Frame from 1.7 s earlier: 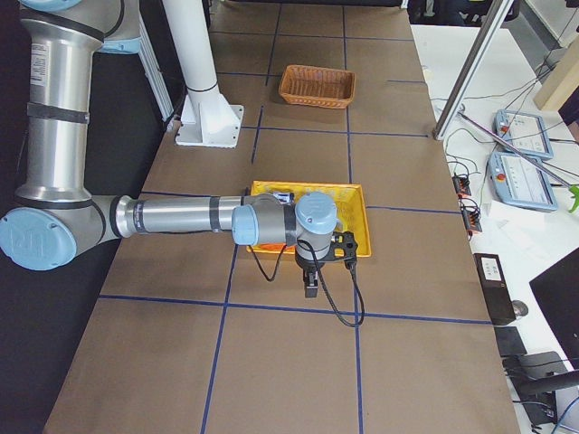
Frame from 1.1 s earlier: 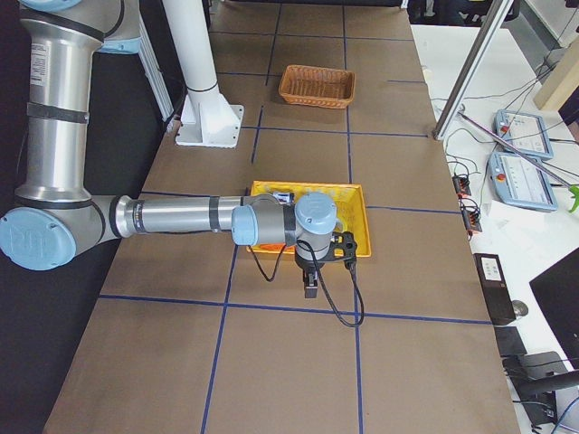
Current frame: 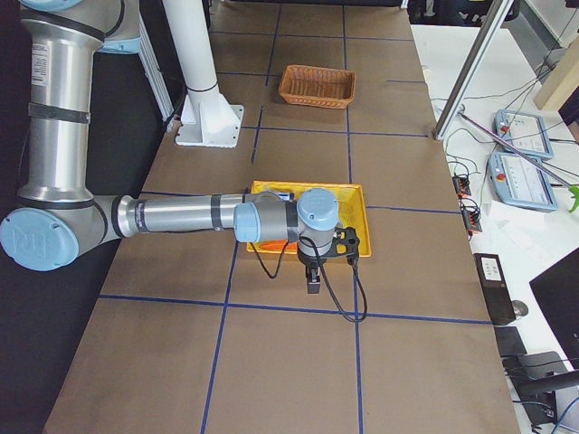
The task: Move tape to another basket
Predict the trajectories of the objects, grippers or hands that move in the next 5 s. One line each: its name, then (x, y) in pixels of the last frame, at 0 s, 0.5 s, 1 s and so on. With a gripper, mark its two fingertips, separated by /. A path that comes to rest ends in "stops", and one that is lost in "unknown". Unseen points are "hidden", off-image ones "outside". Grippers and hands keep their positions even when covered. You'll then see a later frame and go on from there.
robot's left gripper: outside outside outside outside outside outside outside outside outside outside (335, 8)/(337, 4)
robot's right gripper: (309, 257)/(311, 287) (310, 256)/(313, 286) (317, 233)/(323, 260) (325, 218)/(335, 241) (328, 225)/(340, 244) (331, 230)/(342, 247) (334, 233)/(341, 244) (339, 228)/(342, 232) (343, 188)/(344, 192) (327, 148)/(327, 152) (309, 121)/(309, 126)

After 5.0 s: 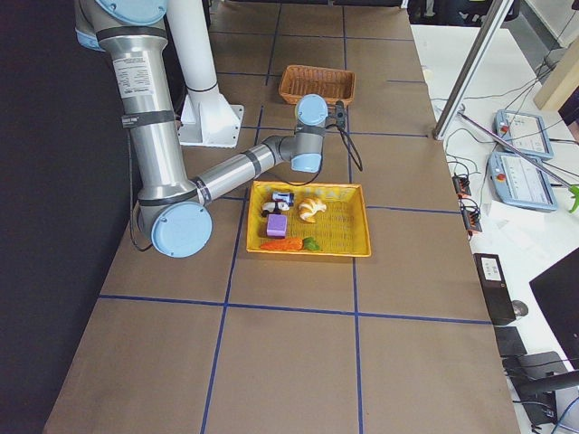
yellow tape roll: hidden hidden (288, 69) (283, 59) (278, 49) (278, 42) (278, 39) (275, 39) (273, 40) stops
robot's left gripper: (335, 7)/(337, 3) (328, 23)/(332, 14) (313, 24)/(318, 5) (299, 19)/outside (289, 24)/outside (289, 26)/outside (283, 31)/(287, 4) (281, 33)/(285, 6) (280, 33)/(284, 6) (280, 33)/(284, 8) (280, 31)/(282, 19)
robot's right gripper: (310, 122)/(311, 127) (298, 102)/(298, 107) (283, 78)/(282, 83) (276, 68)/(275, 73) (276, 60)/(275, 65) (277, 54)/(276, 59) (277, 51)/(276, 56) (273, 51)/(272, 56) (272, 51)/(271, 56) (270, 53)/(269, 57) (272, 54)/(270, 61)

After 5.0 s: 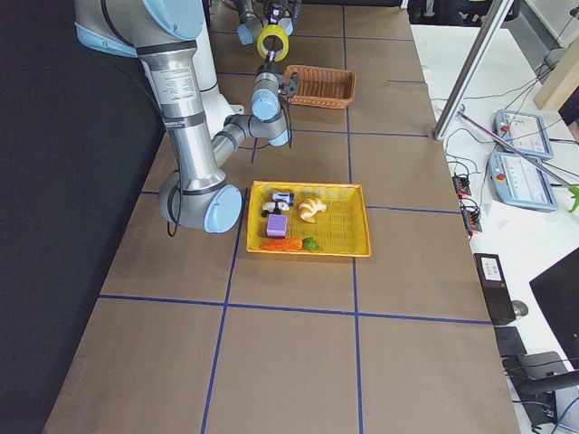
yellow tape roll: (272, 43) (275, 43) (278, 43) (291, 56) (303, 69) (307, 75) (310, 80) (312, 84) stops
robot's left gripper: (280, 32)/(282, 18) (281, 26)/(281, 26) (285, 27)/(285, 27) (305, 57)/(305, 57) (313, 72)/(313, 72) (317, 82)/(317, 83) (319, 89)/(319, 89) (319, 90)/(319, 91) (318, 91)/(318, 92) (322, 80)/(326, 87) (337, 44)/(339, 51)
robot's right gripper: (271, 54)/(270, 60) (276, 52)/(271, 74) (287, 64)/(282, 88) (308, 97)/(306, 122) (323, 132)/(321, 158) (328, 153)/(327, 180) (324, 165)/(323, 192) (322, 168)/(322, 195) (322, 169)/(321, 195) (322, 169)/(321, 196) (318, 193)/(321, 219)

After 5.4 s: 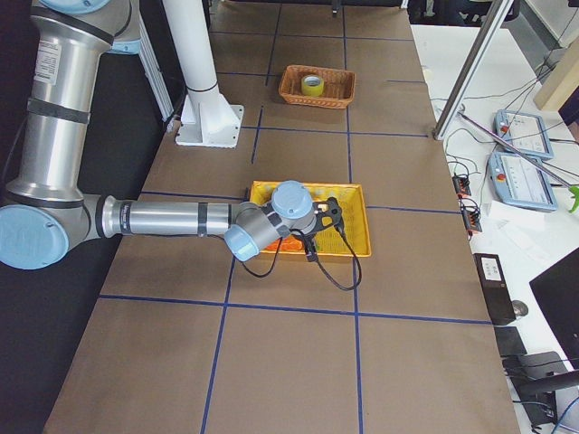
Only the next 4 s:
robot's left gripper: (341, 13)/(339, 20) outside/(332, 2) outside outside outside stops
robot's right gripper: (307, 224)/(314, 251) (294, 257)/(301, 287) (286, 273)/(291, 305) (285, 280)/(290, 312) (293, 278)/(300, 310) (301, 278)/(309, 310) (301, 278)/(308, 310) (299, 280)/(306, 312) (297, 281)/(304, 314)

